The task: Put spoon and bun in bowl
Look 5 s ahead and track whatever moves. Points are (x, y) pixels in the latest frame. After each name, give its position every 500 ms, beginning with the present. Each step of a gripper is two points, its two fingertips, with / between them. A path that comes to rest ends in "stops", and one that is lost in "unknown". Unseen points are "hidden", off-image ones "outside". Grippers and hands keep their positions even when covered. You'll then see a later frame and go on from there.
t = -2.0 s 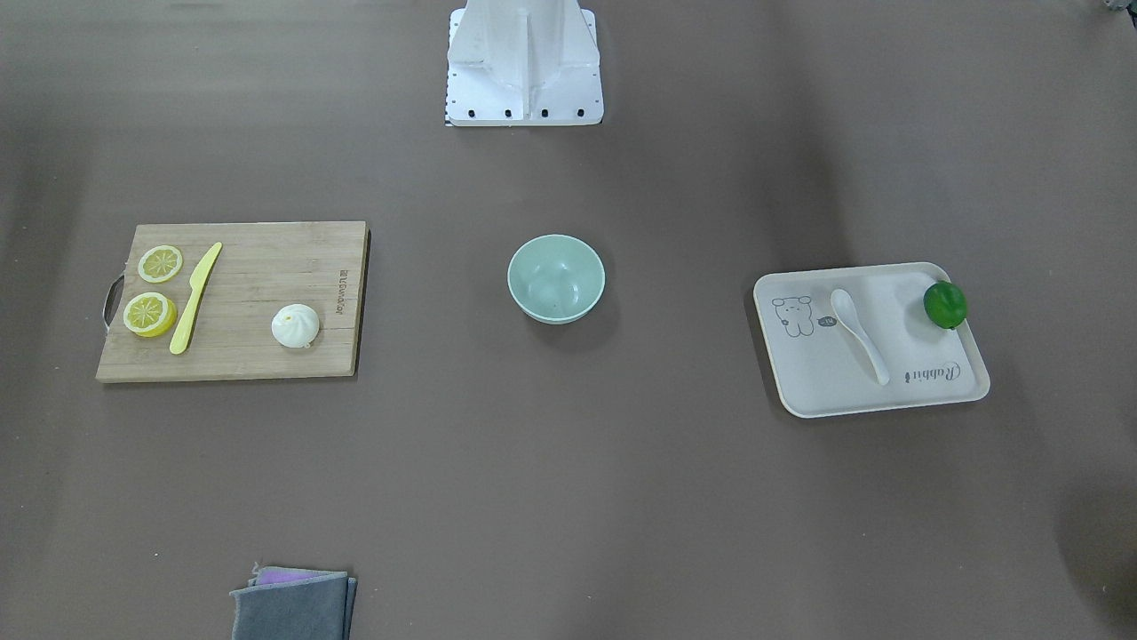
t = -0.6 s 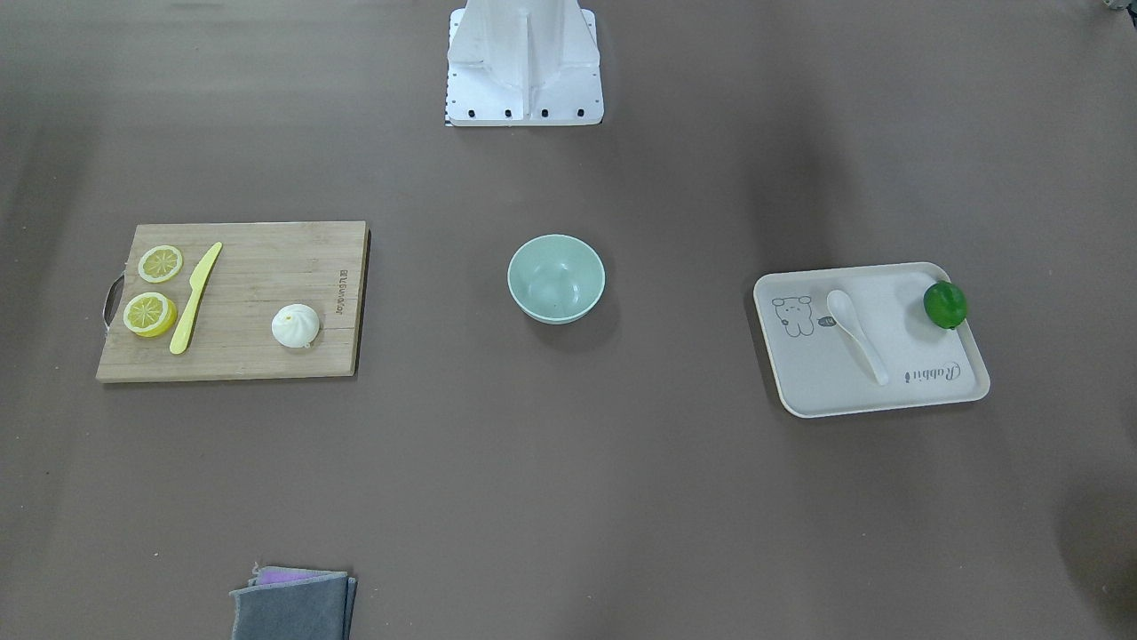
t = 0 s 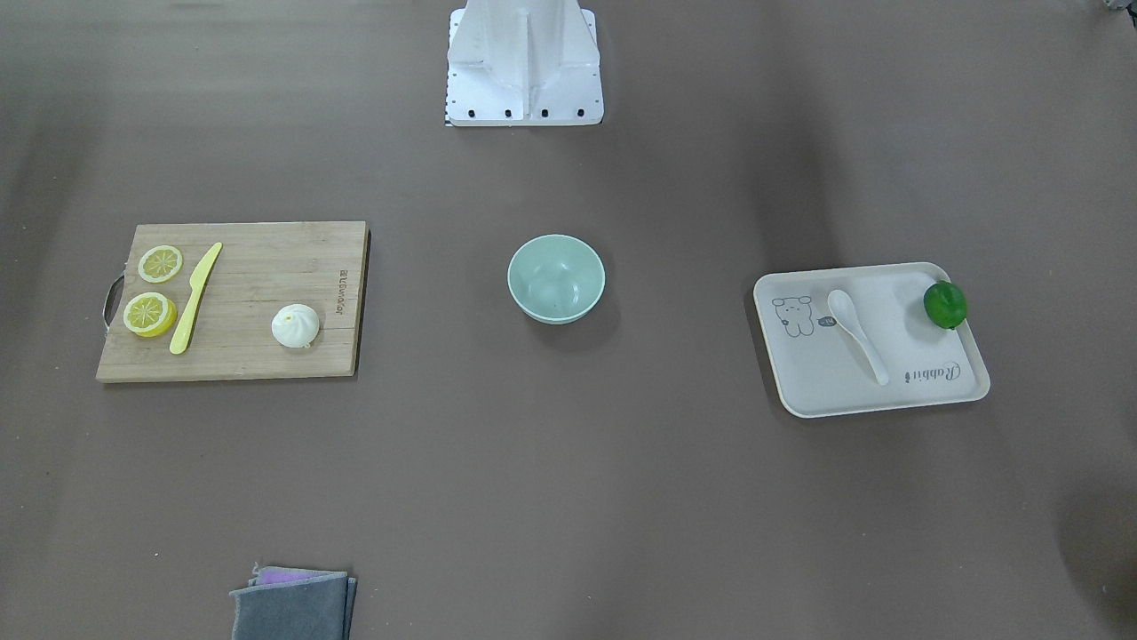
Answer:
white spoon: (856, 332) (856, 332) (856, 332) (856, 332) (856, 332) (856, 332) (856, 332) (856, 332) (844, 336) (796, 334) (652, 303)
robot's left gripper: outside outside outside/(1133, 200) (1075, 267)/(1020, 263) (940, 320)/(888, 323) (894, 332)/(849, 335) (884, 349)/(845, 353) (871, 353)/(856, 355) (846, 353)/(836, 353) (724, 338)/(714, 338) (609, 309)/(599, 308)
robot's right gripper: outside outside outside outside (5, 239)/outside (93, 262)/(22, 274) (118, 263)/(47, 276) (120, 263)/(49, 276) (121, 264)/(51, 277) (163, 276)/(93, 287) (255, 282)/(187, 289)

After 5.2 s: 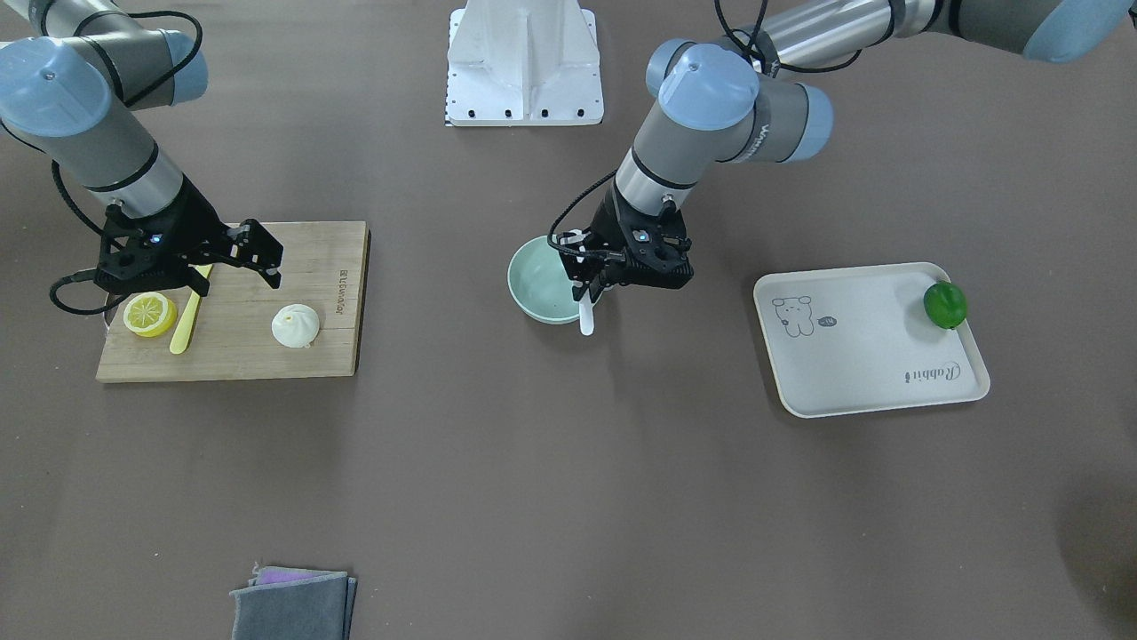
white spoon: (583, 288) (571, 294) (560, 300) stops
white bun: (295, 325) (295, 325) (295, 325) (295, 325) (321, 318) (401, 296) (479, 276) (500, 278) (522, 281) (538, 283) (538, 283)
robot's left gripper: (584, 298)/(573, 297) (568, 304)/(558, 303) (583, 304)/(536, 298) (593, 300)/(531, 291) (608, 294)/(544, 284) (716, 285)/(651, 270) (822, 290)/(757, 273) (849, 294)/(783, 277) (854, 292)/(789, 276) (883, 292)/(818, 279) (984, 286)/(915, 271)
robot's right gripper: (279, 286)/(213, 294) (298, 304)/(234, 311) (305, 316)/(247, 322) (300, 322)/(272, 324) (299, 319)/(292, 320) (361, 307)/(355, 307) (482, 269)/(477, 269) (548, 256)/(542, 256) (557, 263)/(529, 262) (479, 256)/(415, 256) (219, 268)/(143, 275)

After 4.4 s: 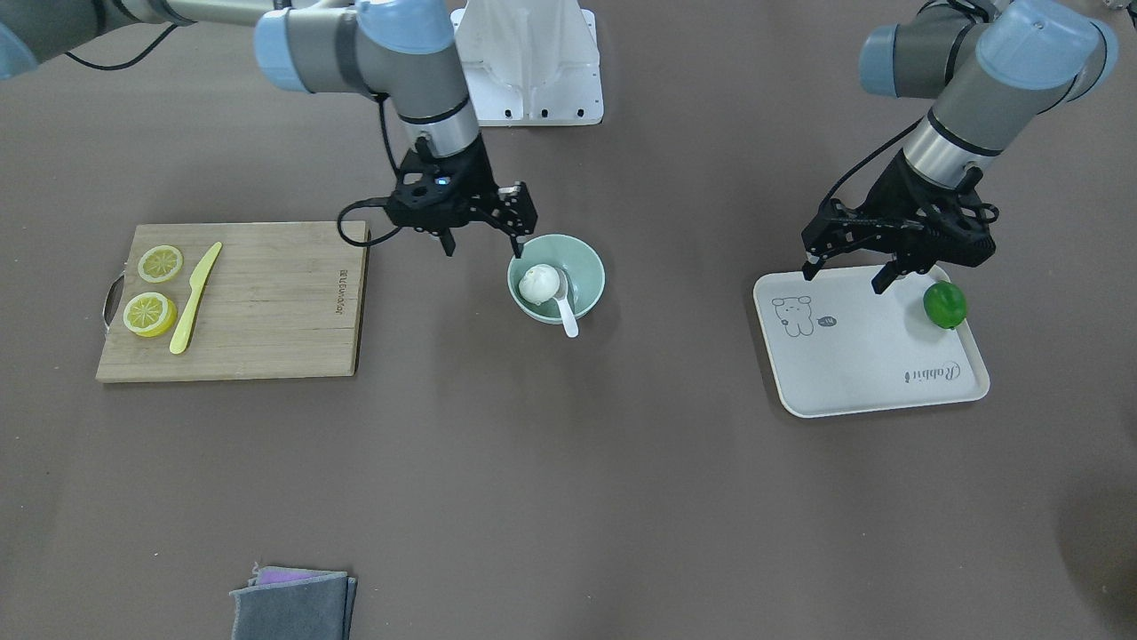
robot's left gripper: (873, 291)/(808, 278) (954, 291)/(885, 277) (1121, 252)/(1050, 236) outside/(1135, 199) outside outside outside outside outside outside outside
robot's right gripper: (517, 256)/(454, 255) (285, 266)/(213, 270) outside outside outside outside outside outside stops

